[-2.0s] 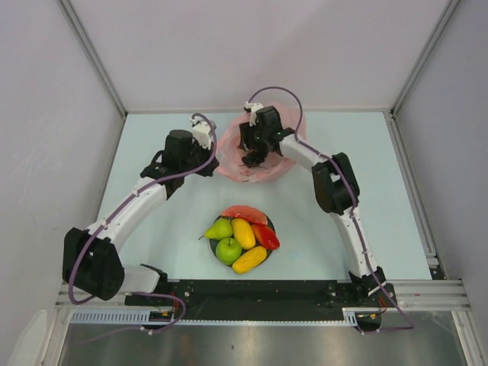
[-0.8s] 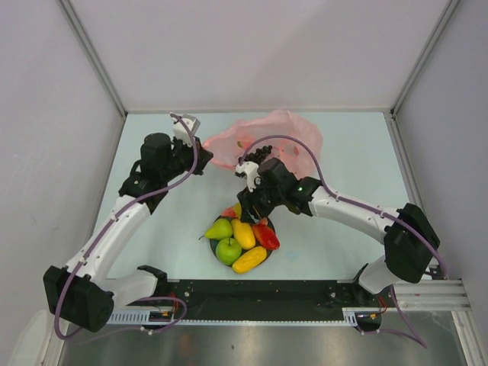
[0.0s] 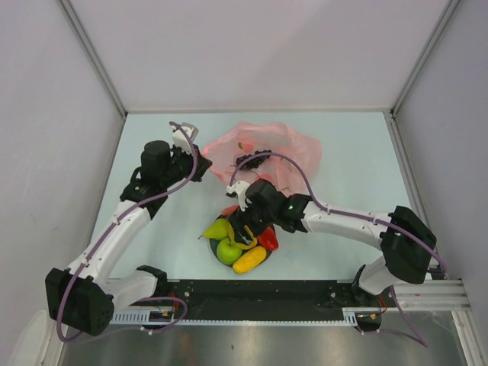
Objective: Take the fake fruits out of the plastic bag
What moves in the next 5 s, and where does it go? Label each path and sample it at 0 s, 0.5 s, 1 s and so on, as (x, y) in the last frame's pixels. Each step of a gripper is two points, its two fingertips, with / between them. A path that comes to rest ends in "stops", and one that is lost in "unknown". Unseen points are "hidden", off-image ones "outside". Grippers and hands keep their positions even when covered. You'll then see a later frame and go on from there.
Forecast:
pink plastic bag: (268, 156) (268, 157) (266, 162) (265, 162) (261, 161) (255, 158) (250, 154) (249, 153) stops
dark grape bunch: (252, 159) (253, 160) (251, 162) (250, 162) (247, 165) hidden (236, 159) (240, 165) (240, 164) (239, 163) (238, 160)
robot's left gripper: (211, 161)/(211, 161) (212, 161)/(212, 161) (218, 167)/(218, 167) (215, 170)/(215, 170) (215, 172)/(215, 172) (214, 180)/(214, 180) (206, 172)/(206, 172) (204, 170)/(204, 170) (203, 173)/(203, 173) stops
robot's right gripper: (235, 240)/(248, 225) (237, 209)/(251, 197) (250, 164)/(258, 160) (244, 160)/(258, 155) (235, 170)/(249, 164) (232, 160)/(232, 160) (240, 145)/(240, 145) (234, 170)/(246, 159) (241, 174)/(254, 169) (238, 175)/(251, 171) (240, 171)/(241, 171)

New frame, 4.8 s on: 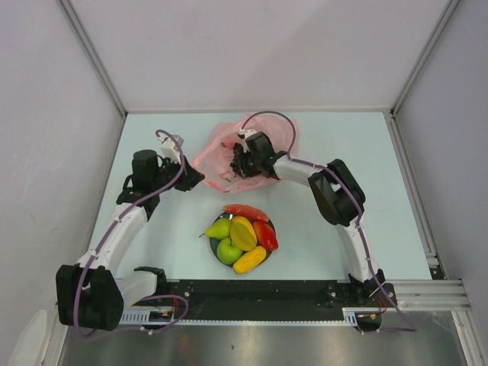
pink plastic bag: (247, 154) (244, 153) (243, 151) (253, 164) (255, 164) (255, 160) (256, 162) (256, 158) stops
dark grape bunch: (239, 161) (236, 158) (233, 152) (240, 167) (243, 169) (242, 163) (241, 163) (249, 191) (254, 204) (255, 219) (257, 225)
robot's left gripper: (203, 175)/(203, 175) (200, 176)/(200, 176) (199, 169)/(199, 169) (202, 172)/(202, 172) (203, 173)/(203, 173) (203, 173)/(203, 173) (203, 172)/(203, 172) (204, 168)/(204, 168) (205, 167)/(205, 167) (202, 164)/(202, 164) (202, 165)/(202, 165)
robot's right gripper: (239, 173)/(246, 171) (238, 169)/(239, 168) (234, 152)/(235, 151) (244, 172)/(251, 166) (240, 177)/(250, 169) (246, 166)/(246, 166) (239, 156)/(239, 156) (249, 185)/(249, 185) (252, 204)/(252, 204) (248, 220)/(248, 220) (250, 228)/(250, 228)

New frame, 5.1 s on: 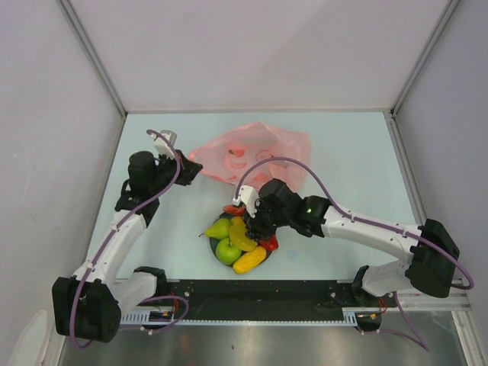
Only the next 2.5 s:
pink plastic bag: (257, 156) (257, 156) (257, 156) (253, 151) (248, 142) (251, 140)
robot's left gripper: (202, 165)/(202, 165) (202, 165)/(202, 165) (202, 166)/(202, 166) (202, 158)/(202, 158) (200, 110)/(207, 110) (175, 99)/(202, 102)
robot's right gripper: (251, 230)/(251, 229) (250, 236)/(254, 225) (249, 237)/(255, 220) (243, 204)/(259, 181) (275, 153)/(298, 137) (326, 143)/(355, 139)

